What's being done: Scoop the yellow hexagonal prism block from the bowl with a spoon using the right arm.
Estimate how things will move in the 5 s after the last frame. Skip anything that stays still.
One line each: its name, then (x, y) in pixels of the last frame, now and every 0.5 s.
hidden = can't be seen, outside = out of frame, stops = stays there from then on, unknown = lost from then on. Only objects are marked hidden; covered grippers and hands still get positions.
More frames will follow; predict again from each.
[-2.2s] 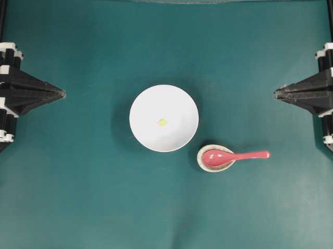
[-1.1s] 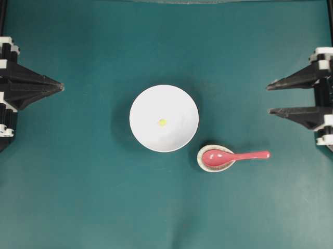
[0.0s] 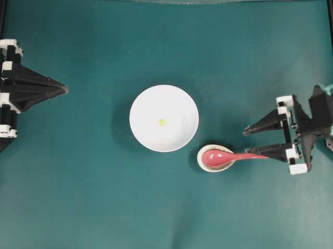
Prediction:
red spoon: (231, 157) (231, 157) (231, 157) (231, 157) (228, 157) (221, 164) (209, 176) (210, 174) (197, 181) (184, 188) (184, 188)
robot's right gripper: (256, 140) (246, 154) (246, 153) (246, 153) (246, 153) (237, 157) (231, 165) (215, 169) (214, 166) (218, 167) (207, 172)

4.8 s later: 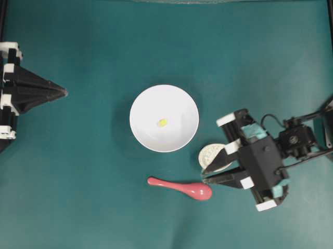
red spoon: (184, 188) (184, 188) (184, 188) (184, 188) (184, 188) (184, 188) (184, 188) (184, 188) (183, 186) (175, 185) (163, 173)
robot's right gripper: (213, 170) (197, 170) (188, 168) (181, 170) (180, 172) (178, 176) (182, 180) (182, 183) (181, 183) (173, 182) (157, 172)

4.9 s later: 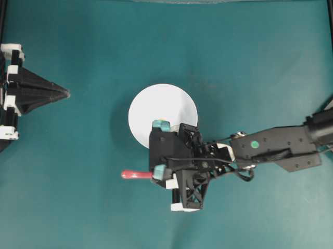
red spoon: (161, 178) (171, 157) (211, 142) (215, 139) (213, 139) (214, 141) (213, 142) (209, 147) (213, 158) (225, 162) (224, 162)
robot's right gripper: (160, 173) (174, 155) (219, 138) (221, 133) (218, 134) (223, 137) (219, 140) (218, 141) (219, 142) (223, 144) (228, 150)

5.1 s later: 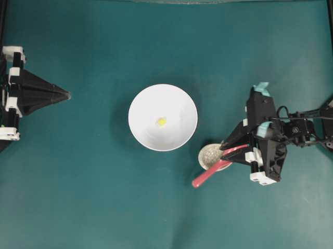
red spoon: (223, 162) (219, 161) (219, 161) (218, 161) (218, 161) (217, 161) (215, 161) (213, 164) (214, 169) hidden hidden
robot's right gripper: (229, 151) (235, 154) (232, 158) (209, 169) (204, 168) (197, 170) (193, 173) (192, 173) (189, 174) (187, 179) (193, 188)

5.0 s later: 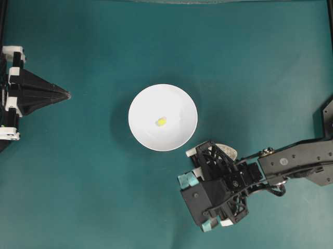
red spoon: hidden (200, 180) (207, 184) (220, 164) (223, 156) (223, 150) (224, 148) (226, 146) (222, 144) (225, 151) (234, 164)
robot's left gripper: (57, 94) (57, 94) (57, 94) (57, 94) (57, 94) (57, 94) (54, 93) (49, 92) stops
robot's right gripper: (193, 188) (187, 177) (192, 163) (209, 137) (210, 123) (227, 115) (235, 114) (241, 113) (239, 113) (236, 110) (215, 102)

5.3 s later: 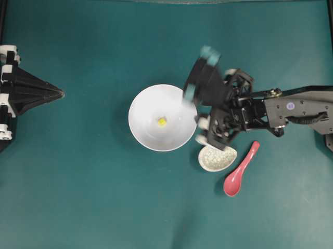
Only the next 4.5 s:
red spoon: (239, 173) (238, 172) (238, 172) (238, 172) (237, 172) (234, 170) (234, 170) (238, 171) (237, 164) (235, 156)
robot's right gripper: (205, 108) (221, 131) (256, 152) (255, 156) (245, 156) (245, 158) (250, 161) (255, 164) (253, 157) (252, 150)

